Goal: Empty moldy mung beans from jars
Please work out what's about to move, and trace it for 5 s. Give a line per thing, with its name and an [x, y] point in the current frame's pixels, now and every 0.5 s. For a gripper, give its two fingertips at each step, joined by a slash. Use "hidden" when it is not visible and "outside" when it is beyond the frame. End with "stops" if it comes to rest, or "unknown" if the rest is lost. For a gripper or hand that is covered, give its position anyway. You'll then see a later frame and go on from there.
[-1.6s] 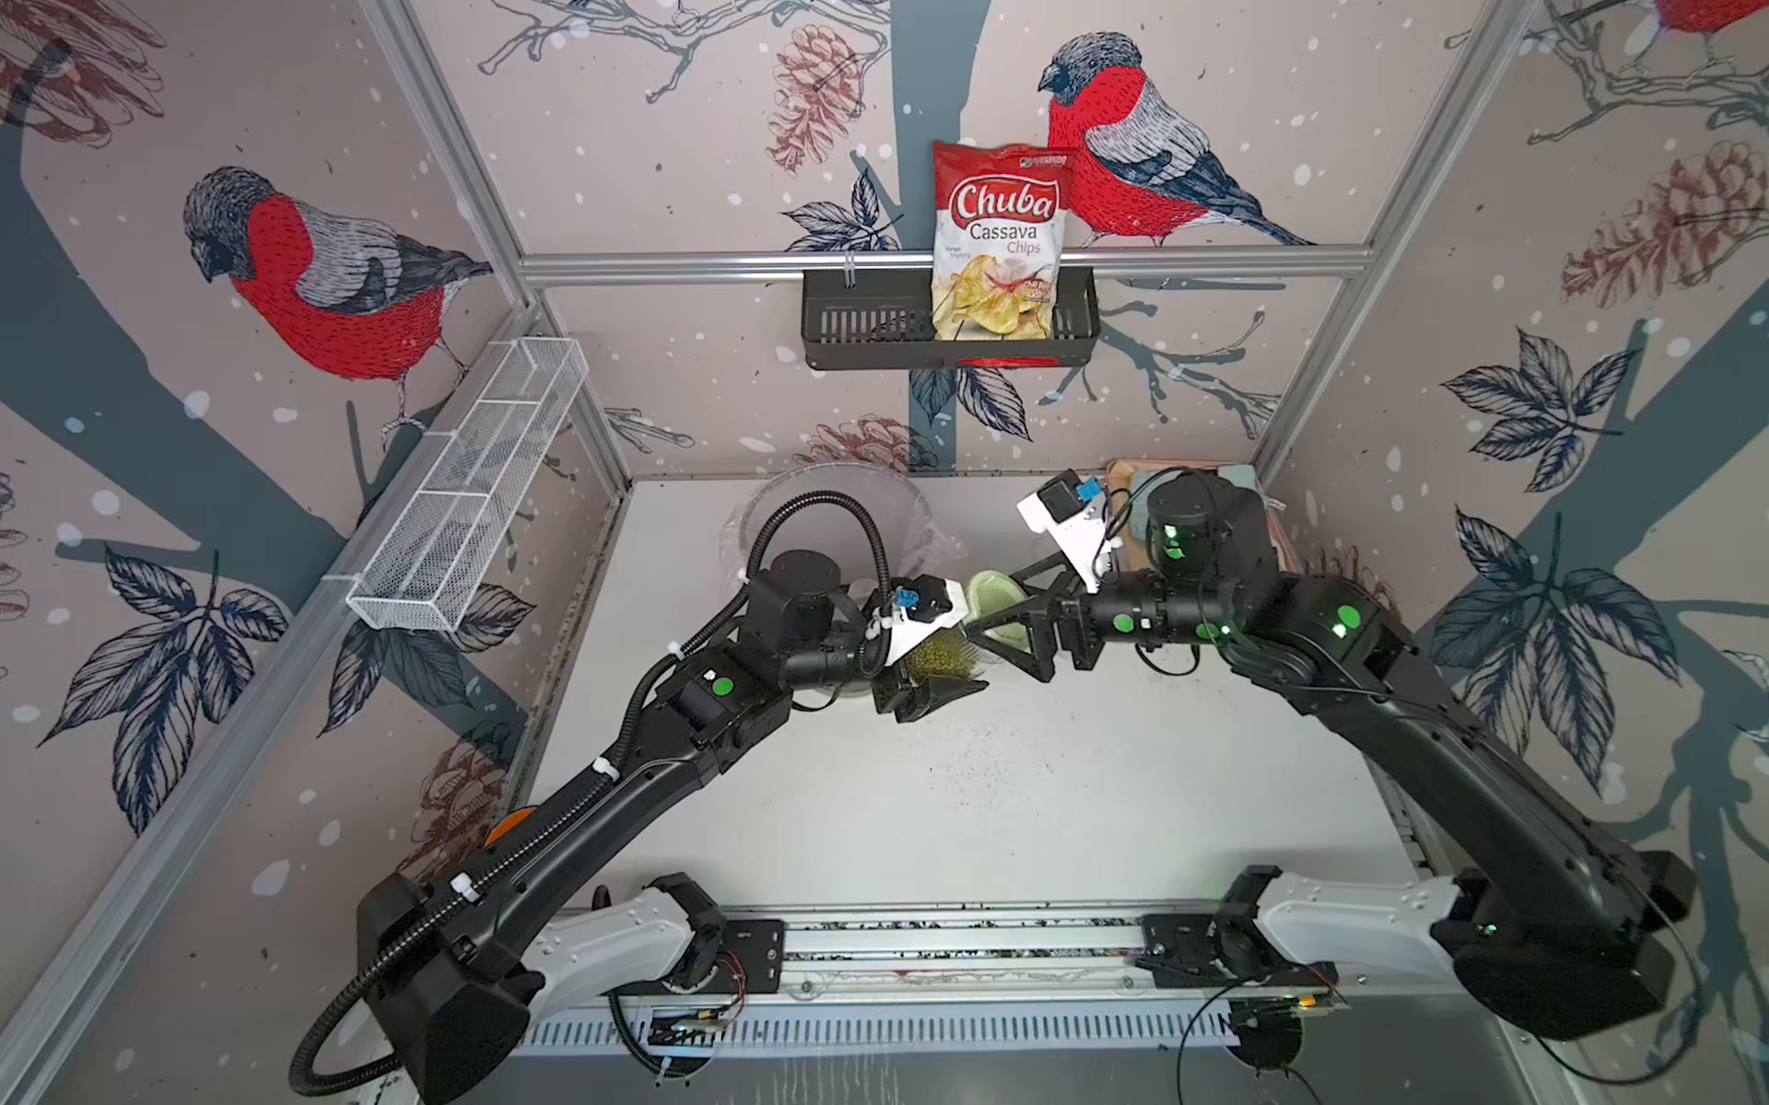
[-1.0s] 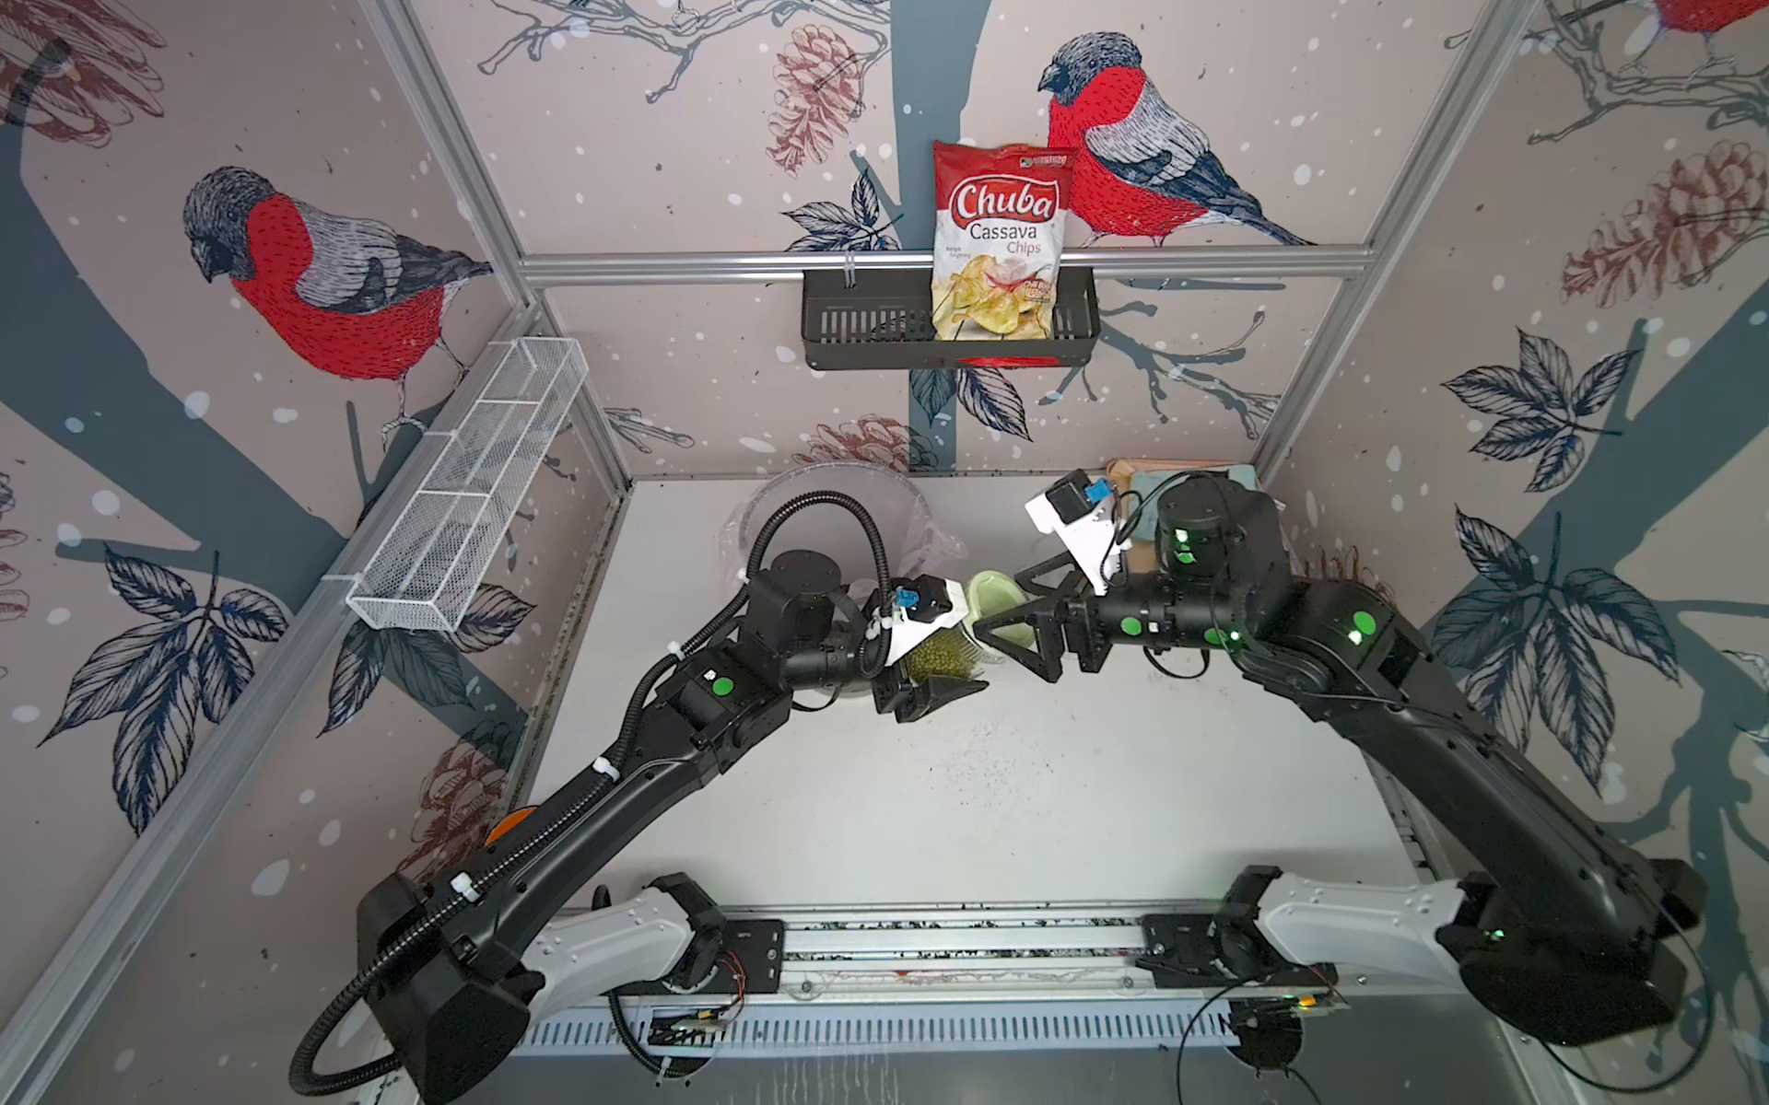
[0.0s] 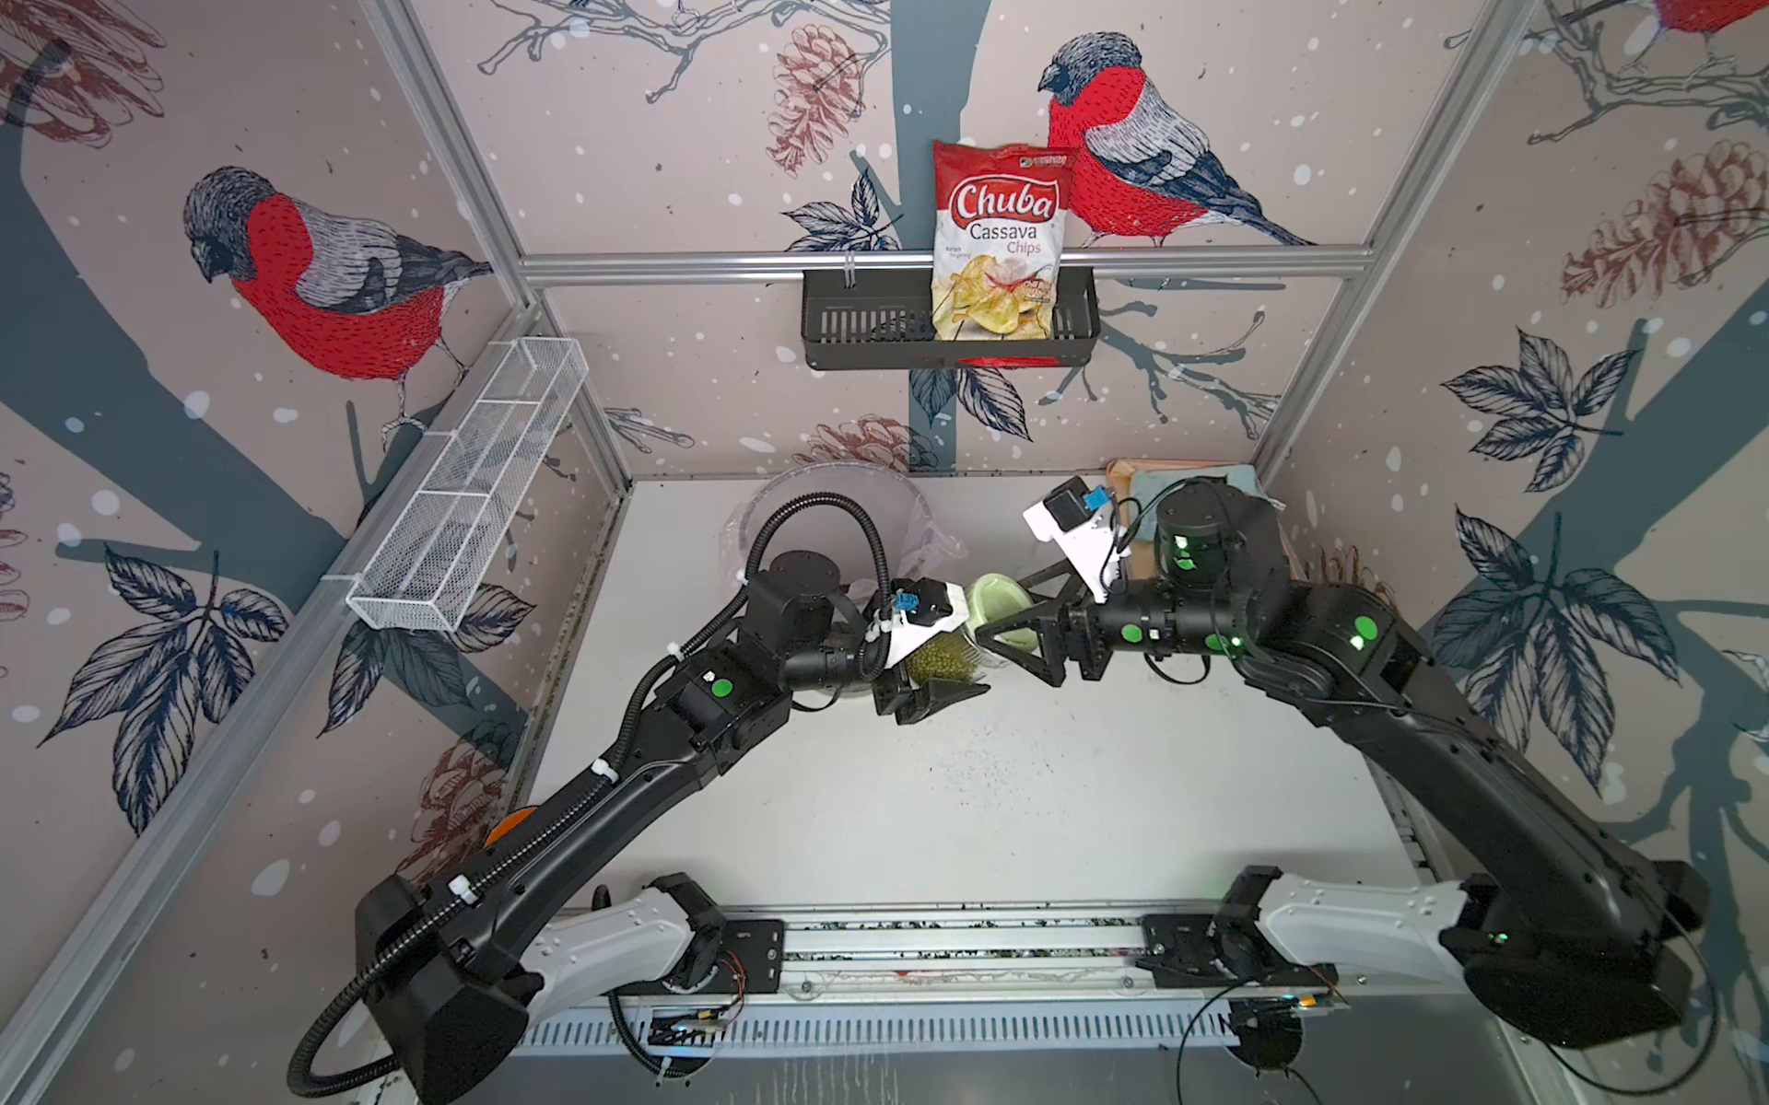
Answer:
green jar lid: [1001, 611] [1001, 604] [1001, 597] [1039, 572] [1084, 555] [1074, 572] [1064, 588] hidden hidden [1006, 624] [1006, 624]
robot's right gripper: [979, 634]/[1012, 593] [985, 637]/[1016, 594] [983, 618]/[1014, 577] [1017, 589]/[1052, 554] [1063, 563]/[1107, 546] [1076, 583]/[1127, 581] [1049, 589]/[1099, 591] [991, 587]/[1040, 586] [971, 610]/[1018, 605] [978, 629]/[1025, 622] [978, 626]/[1032, 618]

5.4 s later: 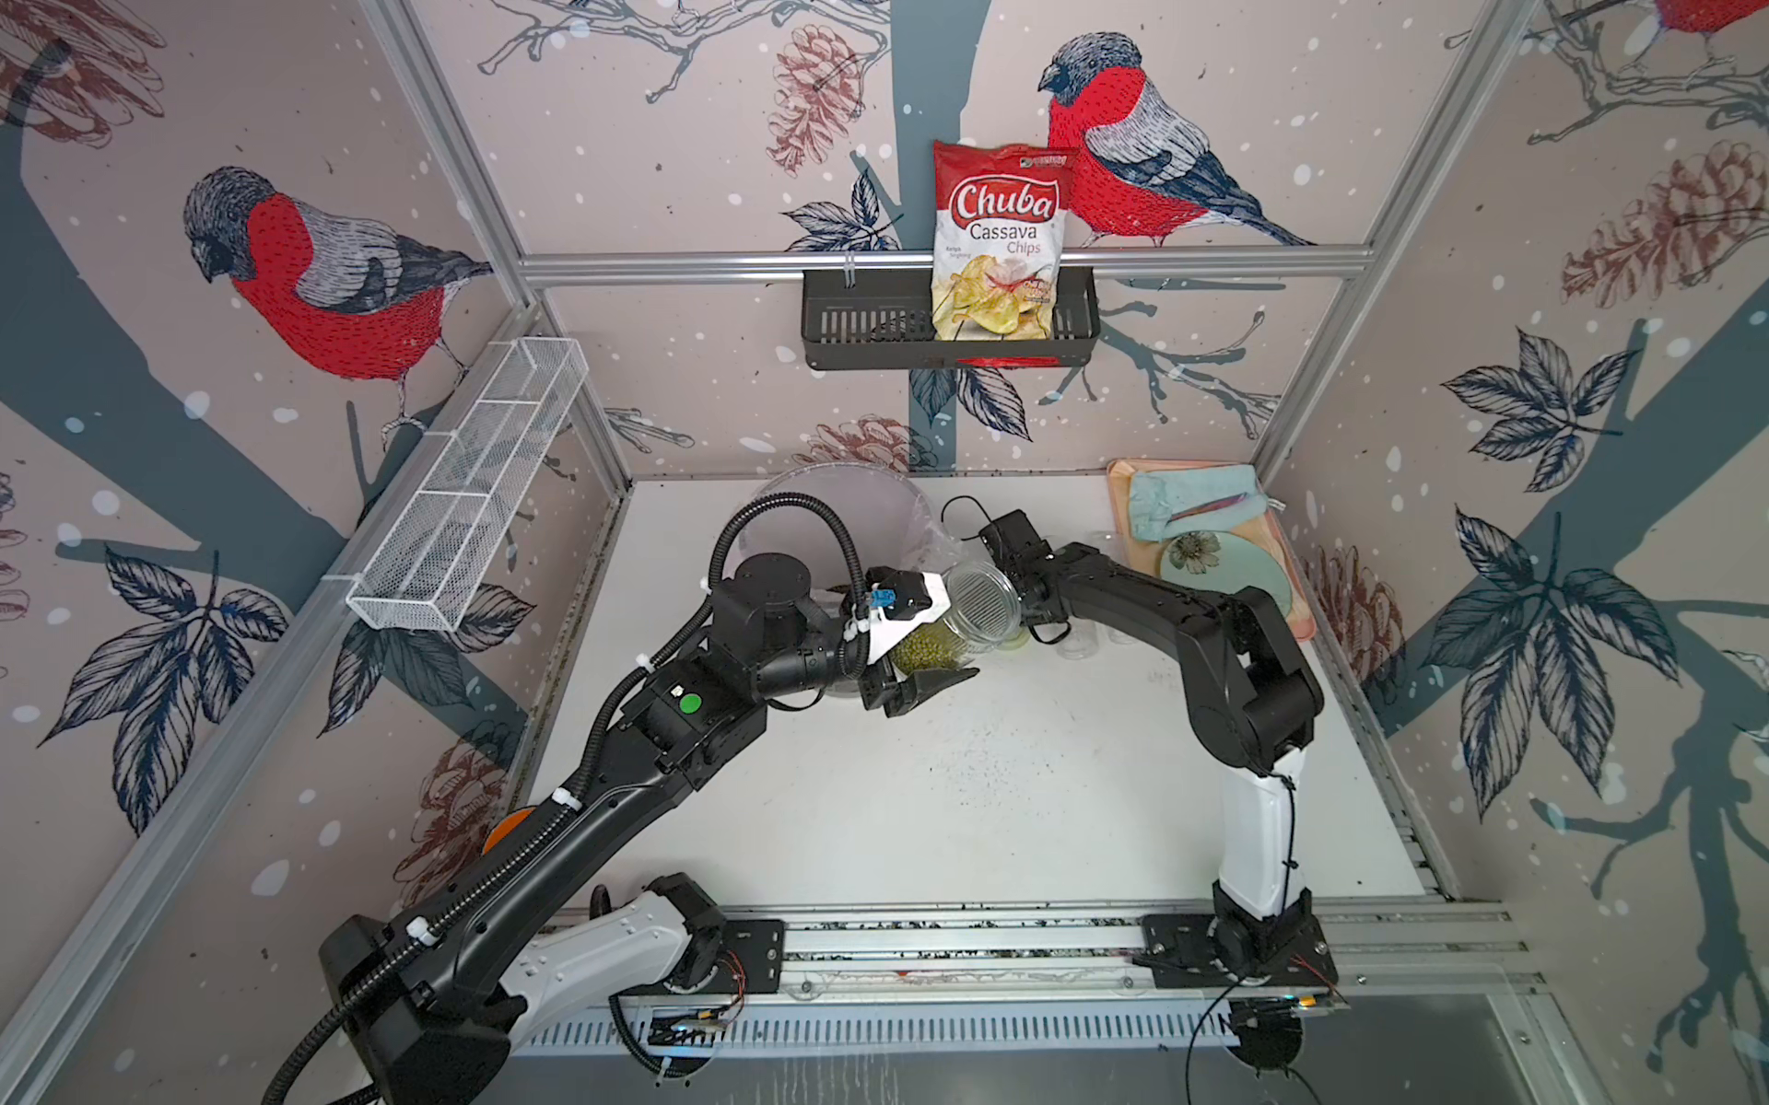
glass jar of mung beans: [951, 624] [956, 613] [960, 583] [955, 552] [912, 527] [855, 504] [813, 495] [784, 493] [780, 506] stops
robot's left gripper: [946, 590]/[973, 662] [949, 582]/[975, 654] [954, 557]/[984, 629] [940, 517]/[979, 587] [879, 493]/[929, 551] [810, 474]/[864, 524] [758, 468]/[814, 515] [736, 479]/[786, 527] [730, 485]/[770, 536] [723, 483]/[756, 535] [728, 480]/[751, 535]
robot's right gripper: [973, 617]/[1032, 608] [975, 583]/[1037, 576] [1007, 580]/[1073, 579] [1037, 567]/[1104, 572] [1041, 551]/[1108, 557] [1044, 545]/[1110, 552] [1051, 540]/[1117, 548] [1048, 541]/[1112, 549] stops

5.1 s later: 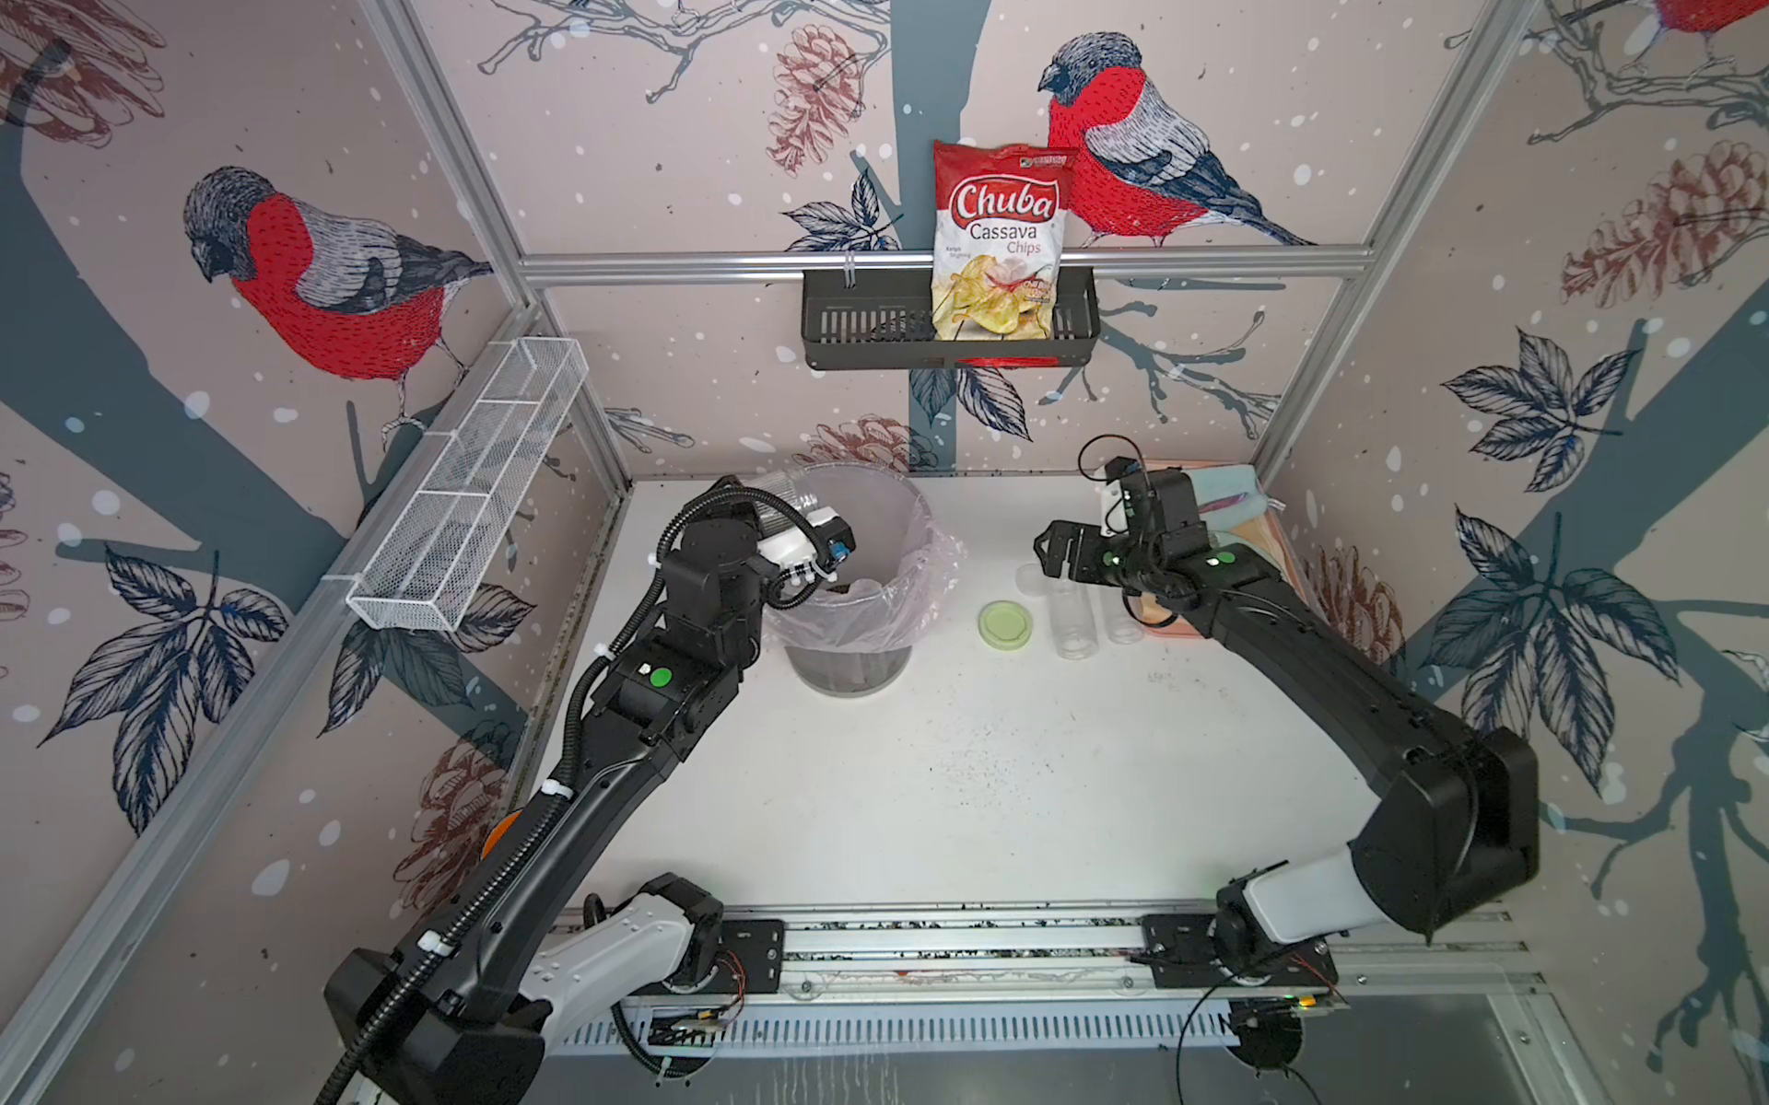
robot's left gripper: [728, 478]/[750, 533] [732, 472]/[747, 529] [731, 474]/[736, 532] [737, 479]/[735, 536] [740, 475]/[735, 531] [749, 470]/[738, 525] [755, 456]/[741, 511] stops

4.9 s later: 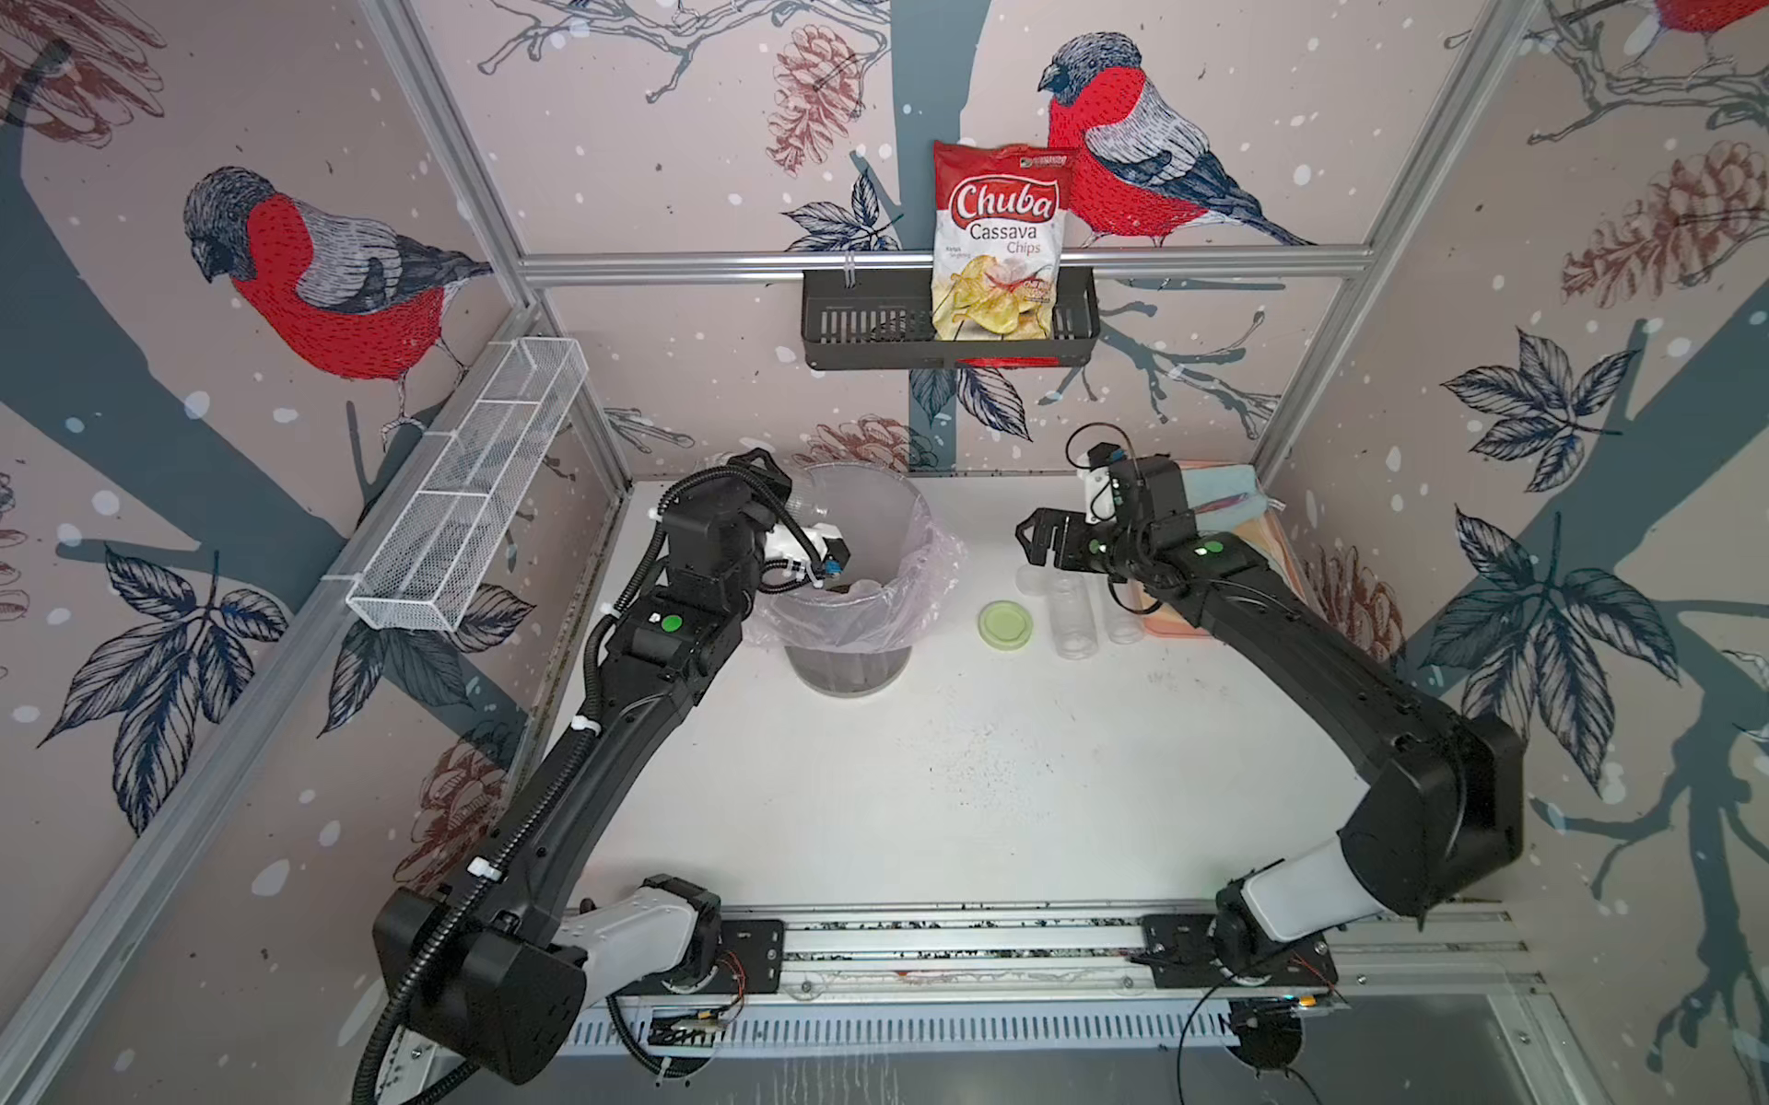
glass jar of mung beans: [791, 519] [793, 519] [799, 525] [805, 529] [812, 533] [821, 536] [833, 541] stops
robot's left gripper: [762, 453]/[740, 505] [761, 456]/[736, 508] [773, 456]/[747, 507] [785, 461]/[761, 512] [799, 466]/[773, 516] [810, 470]/[783, 519] [819, 476]/[791, 524] stops
robot's right gripper: [1019, 532]/[1080, 538] [1005, 494]/[1065, 493] [928, 441]/[966, 402] [900, 481]/[909, 433] [858, 497]/[865, 450] [835, 520]/[841, 471] [824, 540]/[832, 491] [809, 557]/[818, 507] stops

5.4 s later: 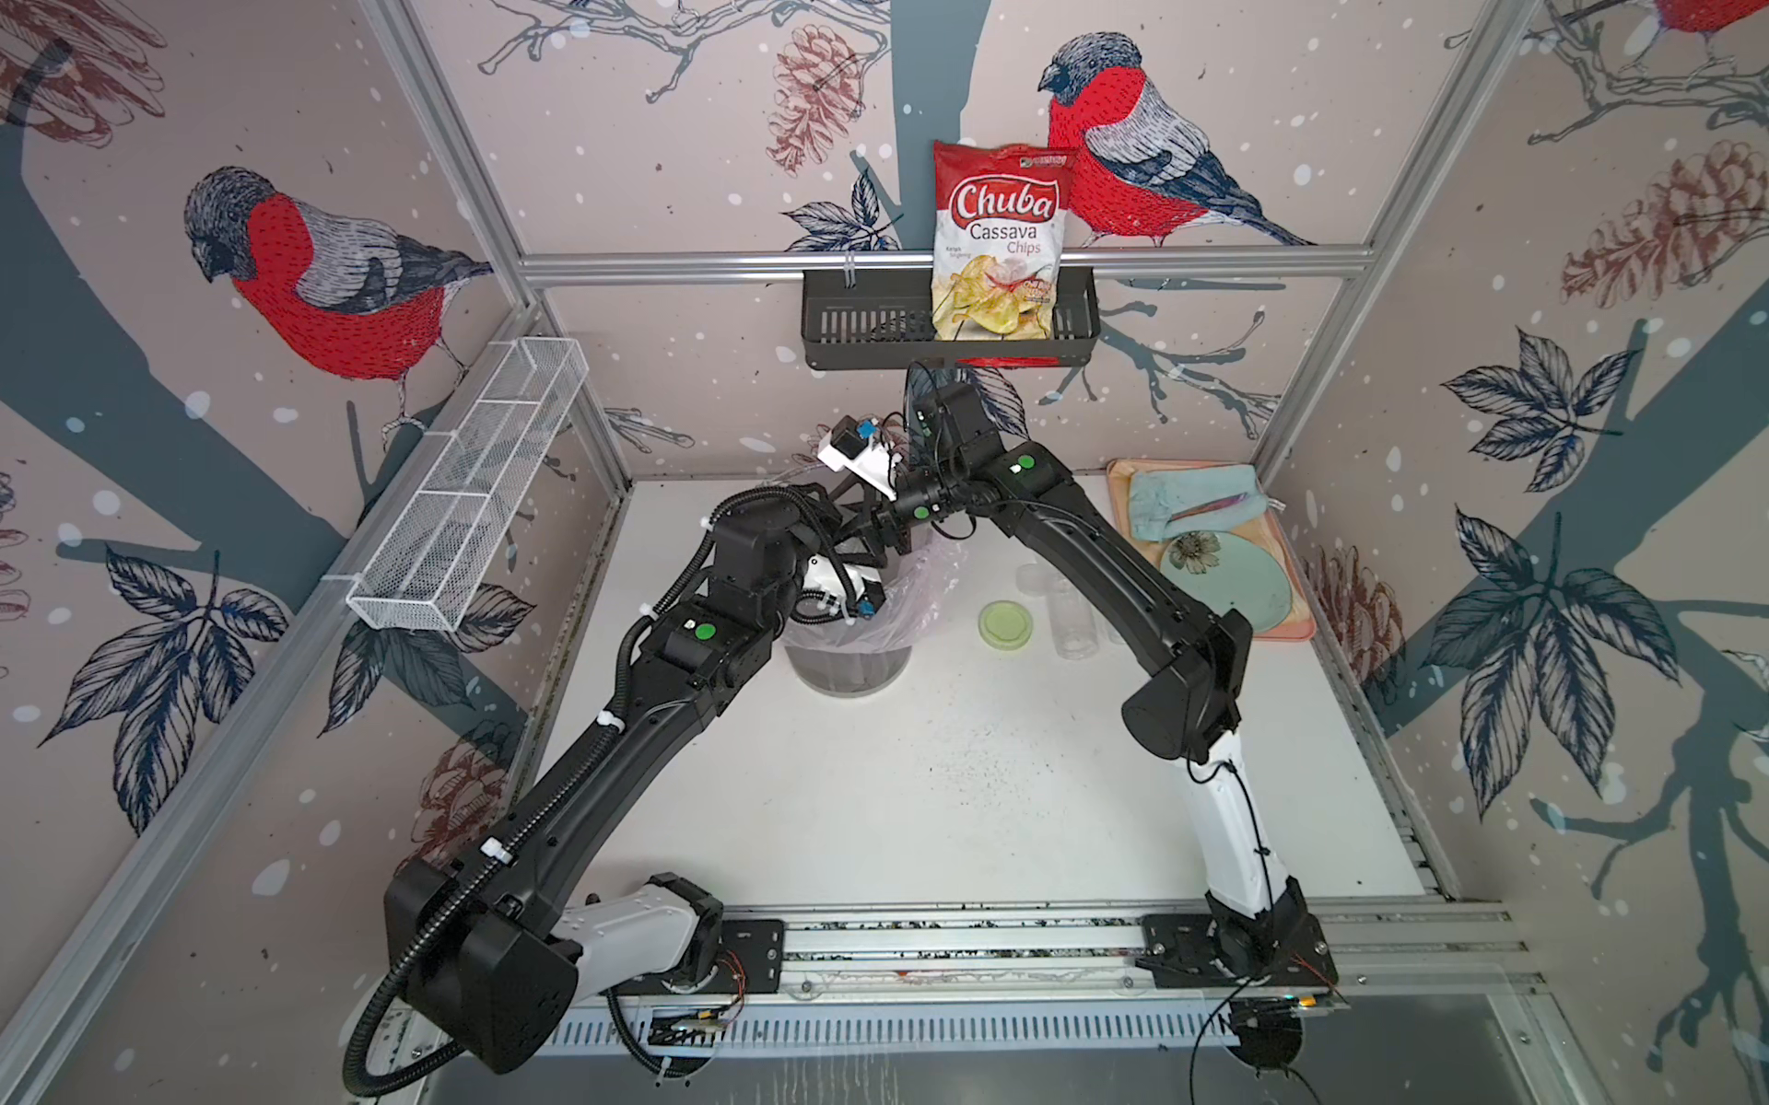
robot's left gripper: [820, 486]/[790, 533] [829, 479]/[793, 536] [830, 458]/[798, 517] [819, 446]/[793, 509] [799, 439]/[780, 505] [804, 461]/[776, 527] [805, 490]/[770, 555] [812, 500]/[779, 565] [819, 498]/[795, 551] stops
robot's right gripper: [813, 557]/[818, 516] [814, 560]/[820, 521] [818, 538]/[823, 502] [811, 520]/[815, 489] [805, 510]/[806, 478] [807, 535]/[811, 500] [798, 568]/[802, 533] [804, 572]/[810, 536] [814, 563]/[822, 529] stops

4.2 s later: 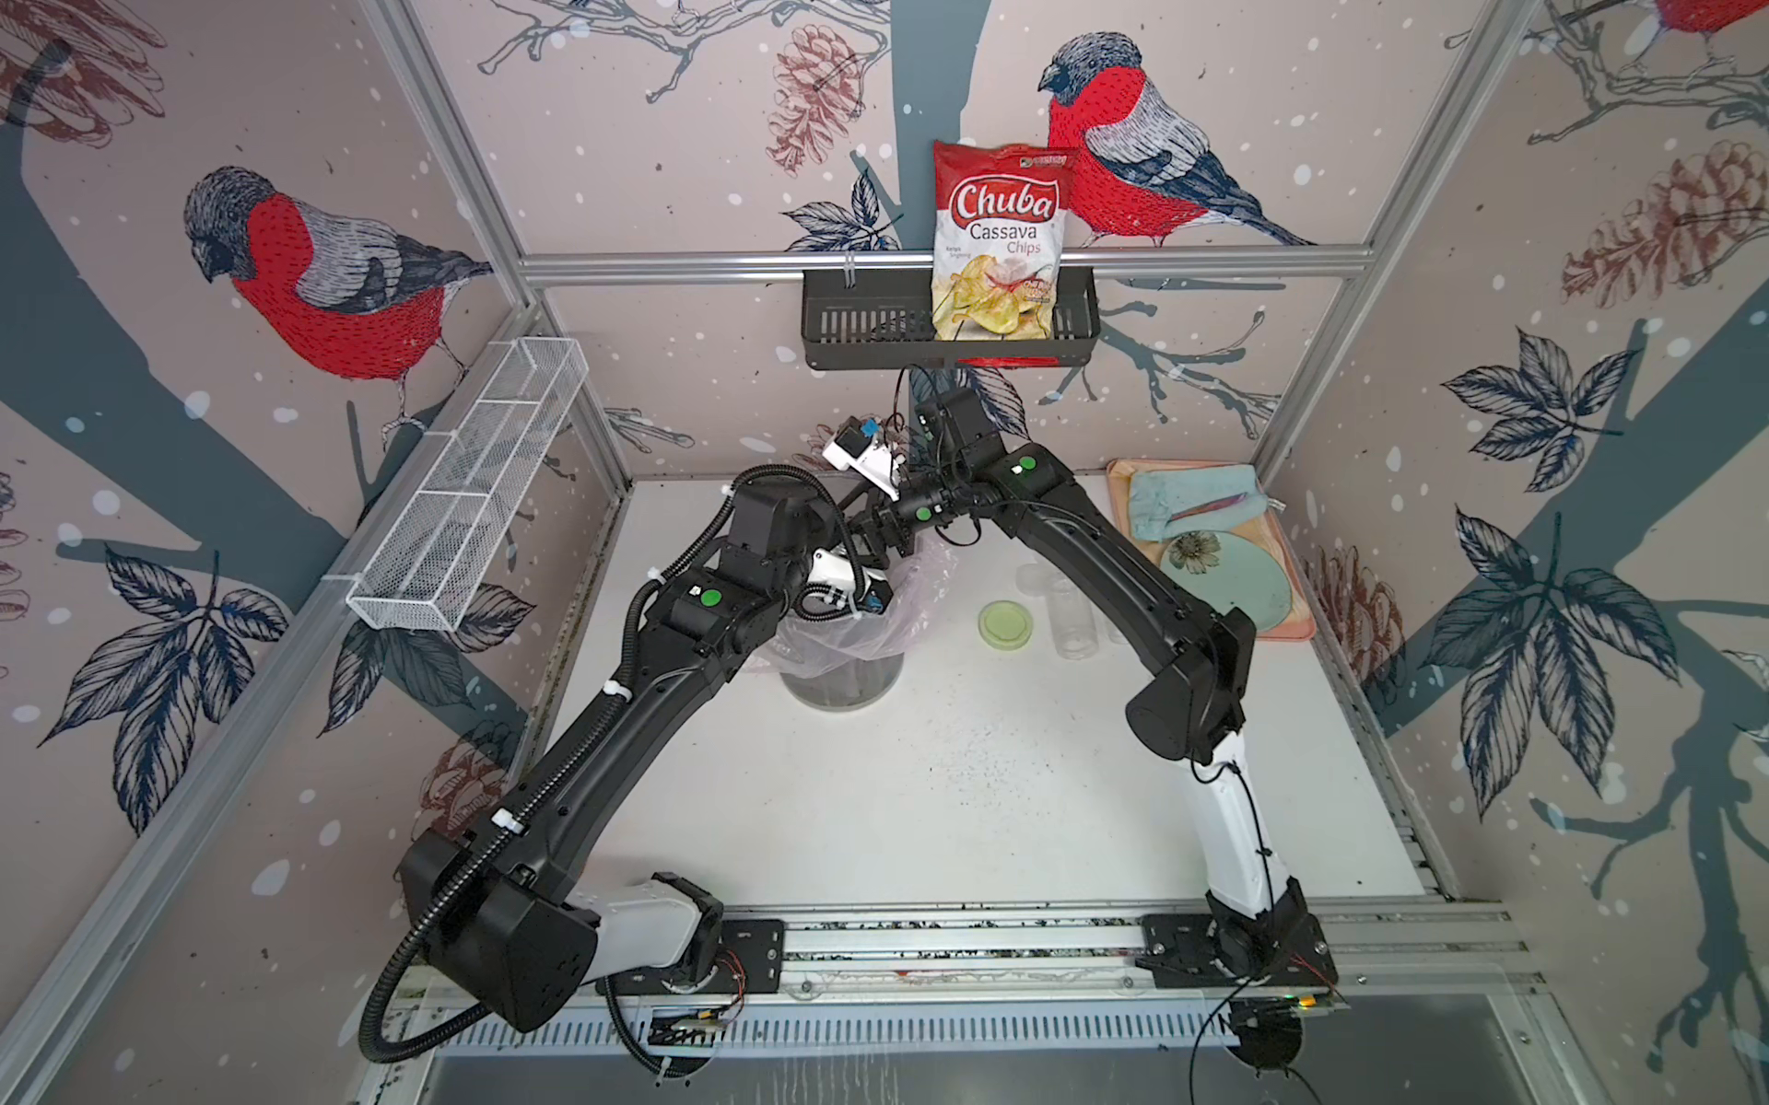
glass jar of mung beans: [849, 547] [852, 544] [853, 535] [846, 512] [837, 519] [838, 525] [840, 516] [841, 511] [843, 507] [841, 515] [834, 530]
robot's left gripper: [822, 497]/[796, 550] [827, 499]/[801, 553] [833, 490]/[807, 544] [827, 441]/[799, 496] [816, 472]/[779, 529] [825, 471]/[782, 538] [831, 454]/[791, 523] [832, 444]/[795, 514] [825, 440]/[794, 512] [812, 479]/[782, 551] [798, 506]/[772, 565]
robot's right gripper: [814, 562]/[823, 528] [816, 564]/[825, 531] [819, 554]/[831, 521] [805, 499]/[817, 468] [794, 527]/[798, 498] [795, 529]/[798, 504] [799, 510]/[803, 487] [806, 500]/[810, 479] [810, 496]/[814, 474] [806, 515]/[808, 507] [804, 533]/[805, 523]

